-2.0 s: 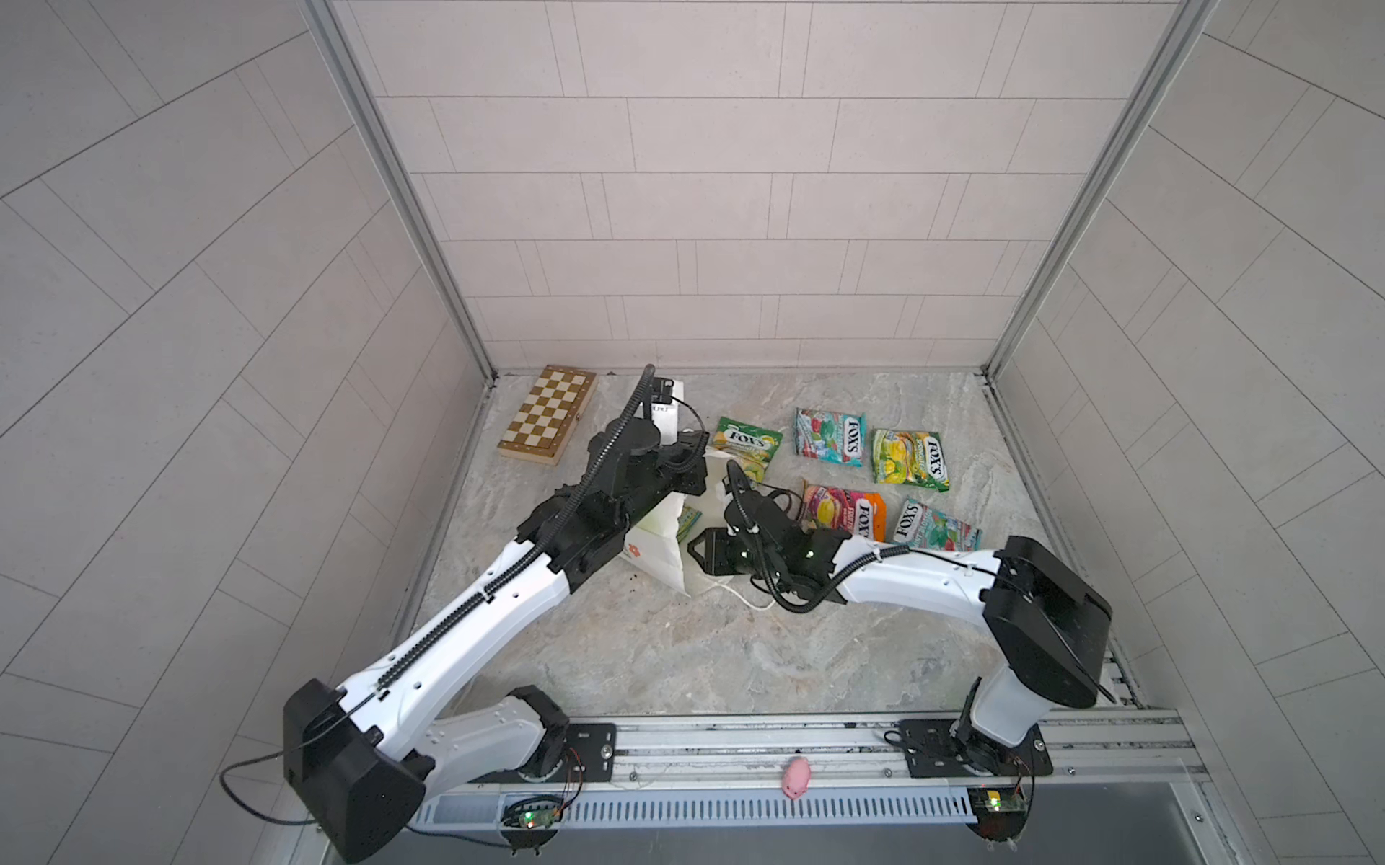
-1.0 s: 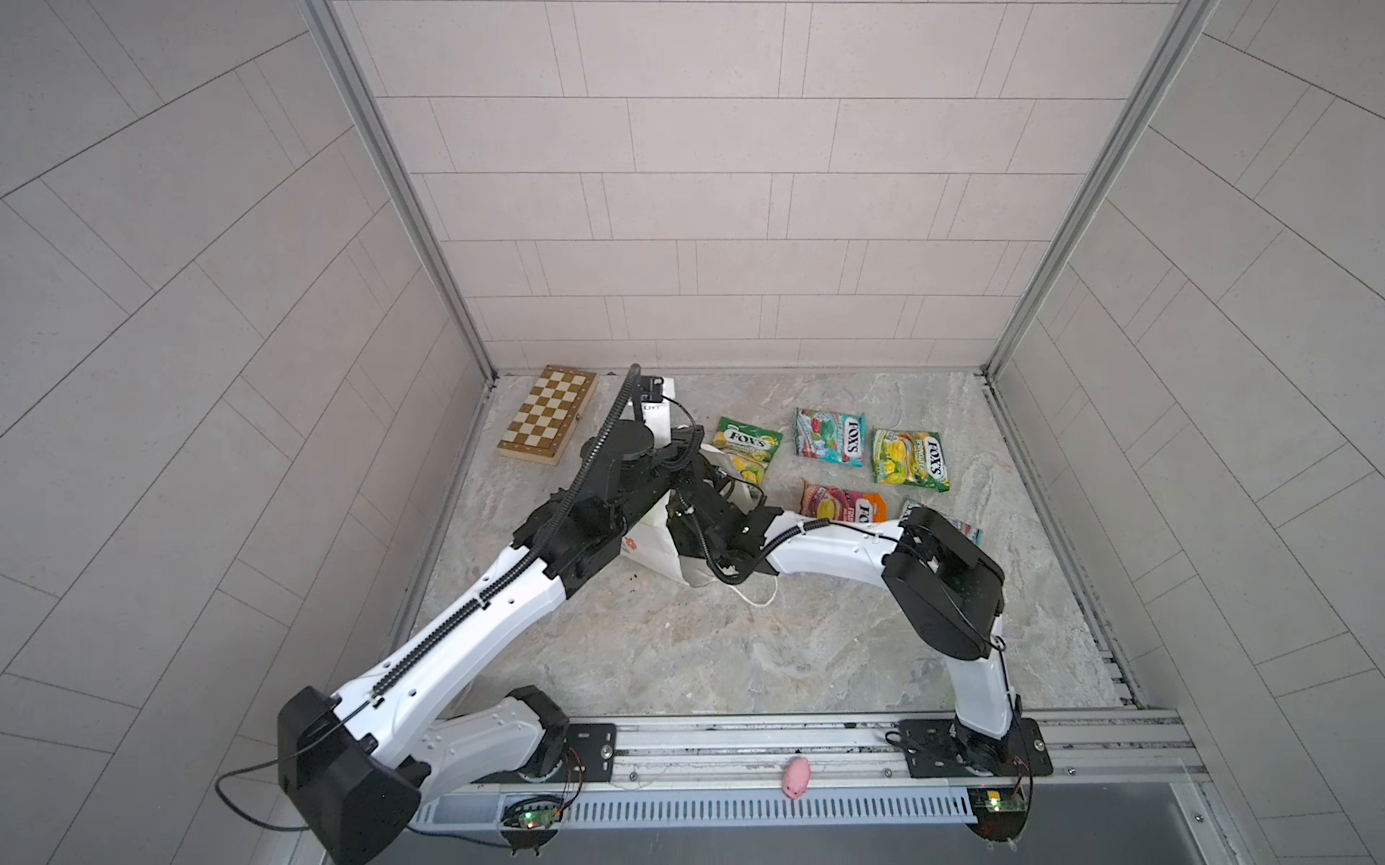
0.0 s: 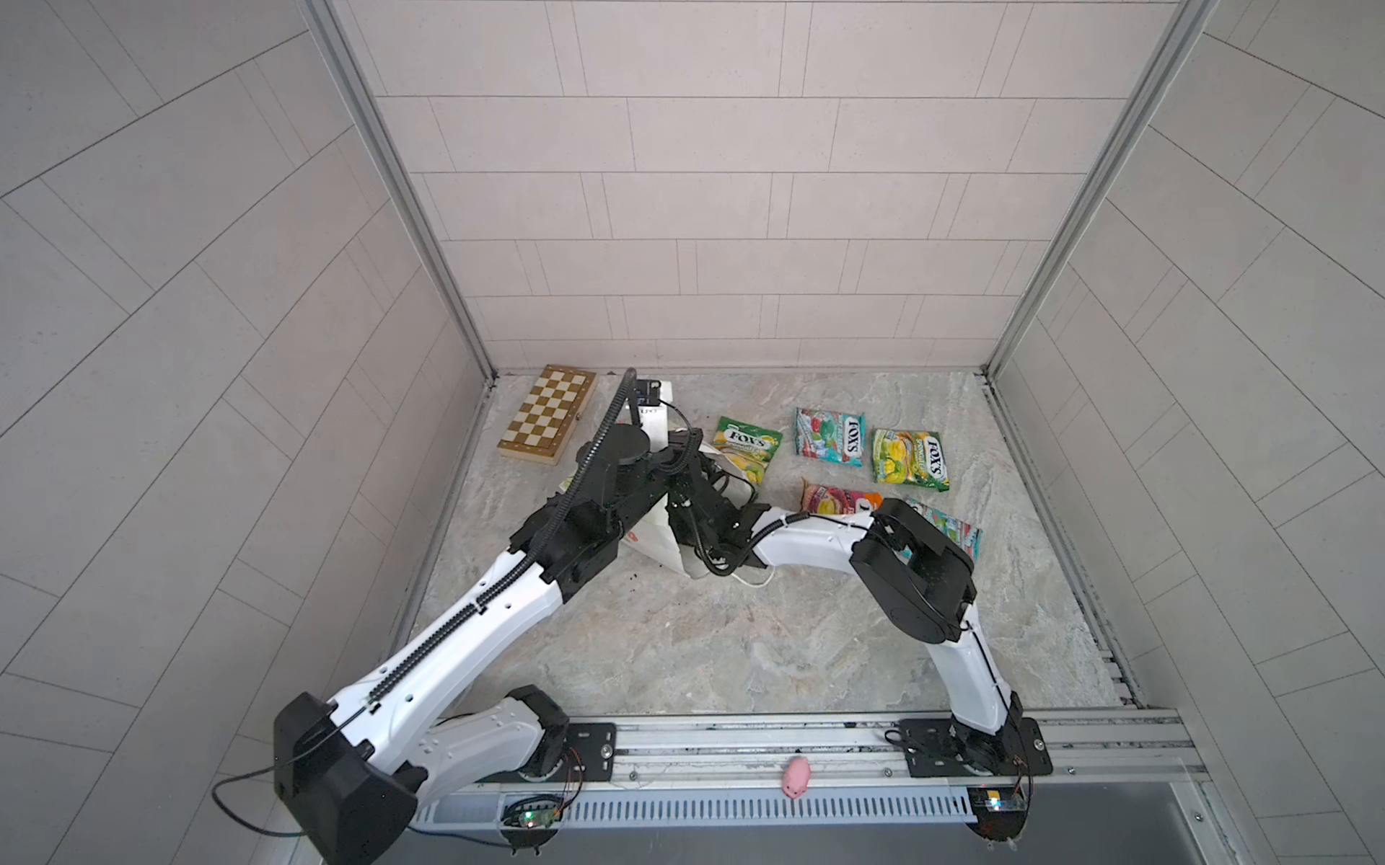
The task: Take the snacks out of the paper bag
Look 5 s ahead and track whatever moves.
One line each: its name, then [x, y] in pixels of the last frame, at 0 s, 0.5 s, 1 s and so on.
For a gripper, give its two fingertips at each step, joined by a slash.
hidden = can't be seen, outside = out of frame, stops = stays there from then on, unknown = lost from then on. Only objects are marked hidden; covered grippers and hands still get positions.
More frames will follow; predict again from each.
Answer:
yellow-green Fox's candy packet: hidden [669, 517] [692, 513] [721, 503] [753, 493] [788, 537] [821, 591] [827, 604] [838, 617] stops
right gripper: [654, 515]/[656, 506] [682, 521]/[684, 515] [701, 513]/[703, 506] [721, 503]/[723, 497] [762, 491]/[764, 485] [797, 532]/[800, 525] [830, 582]/[832, 576] [847, 588]/[849, 580] [858, 590]/[864, 571] [786, 585]/[796, 567] [754, 578]/[759, 567]

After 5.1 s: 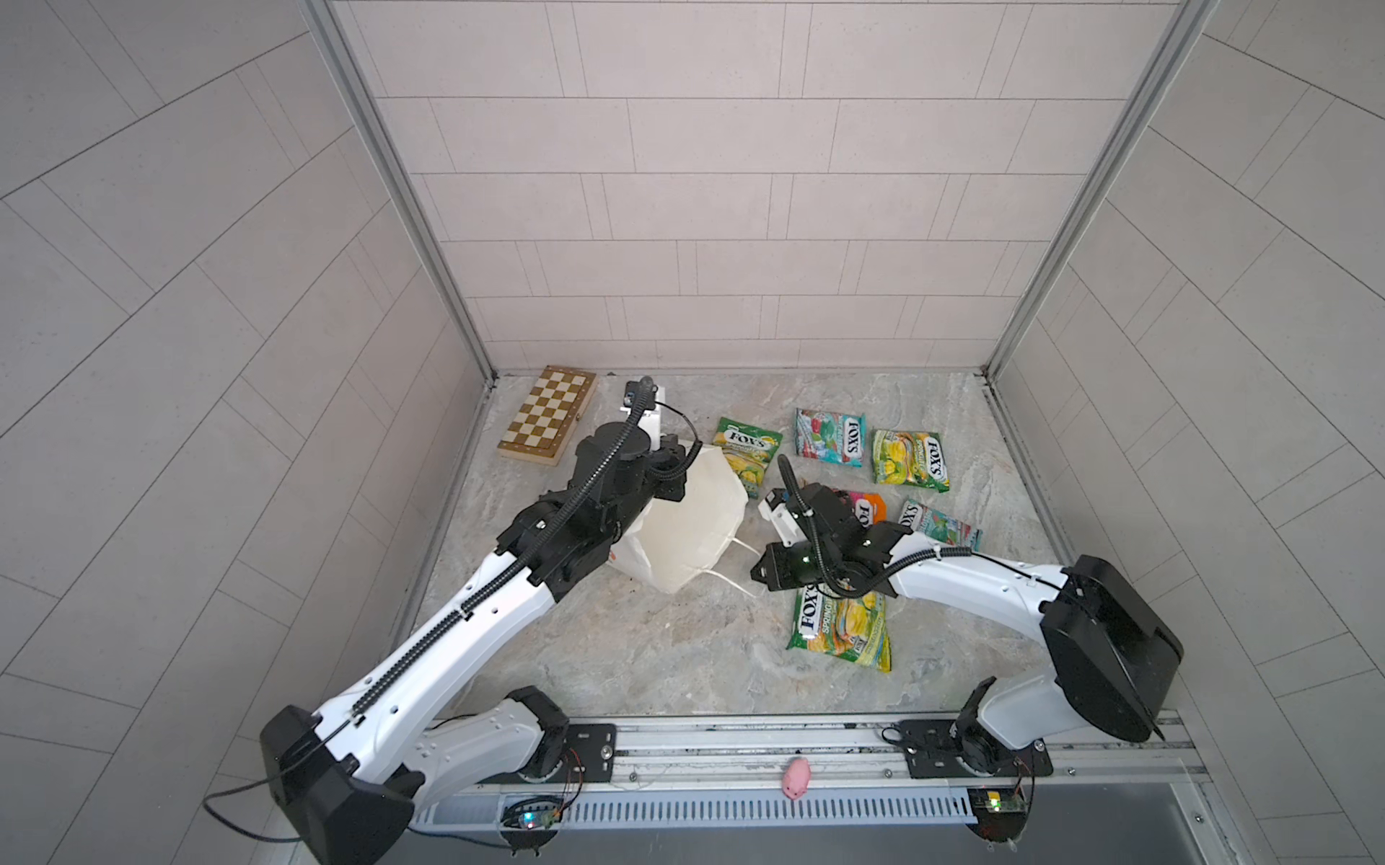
white paper bag: [664, 513] [685, 514] [701, 521] [707, 534] stops
left gripper: [701, 448]/[699, 441] [699, 442]/[697, 435] [698, 436]/[695, 430] [699, 436]/[694, 428] [698, 443]/[684, 425] [685, 438]/[665, 432] [646, 435]/[624, 417] [606, 429]/[581, 403] [580, 437]/[547, 424] [597, 495]/[562, 482] [608, 507]/[571, 496]
right gripper: [751, 577]/[755, 567] [772, 545]/[775, 538] [781, 516]/[783, 510] [772, 502]/[772, 493] [774, 500]/[760, 472] [822, 483]/[815, 456] [876, 496]/[886, 477] [924, 508]/[951, 496] [933, 510]/[964, 502] [925, 515]/[957, 507] [914, 512]/[947, 506]

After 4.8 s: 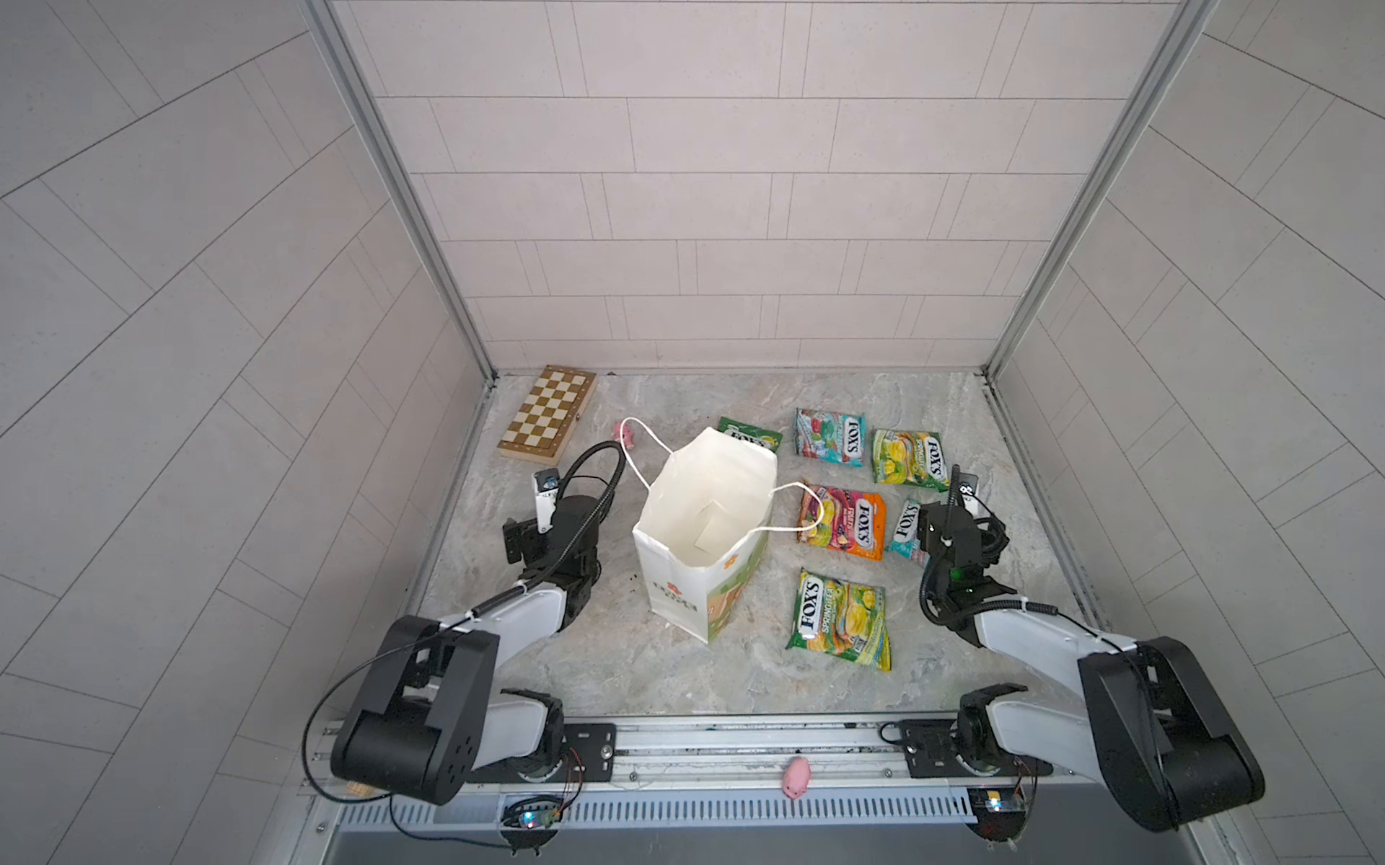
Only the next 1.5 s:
right gripper: [918, 515]/[950, 508] [906, 507]/[940, 502] [901, 494]/[936, 491] [900, 489]/[935, 487]

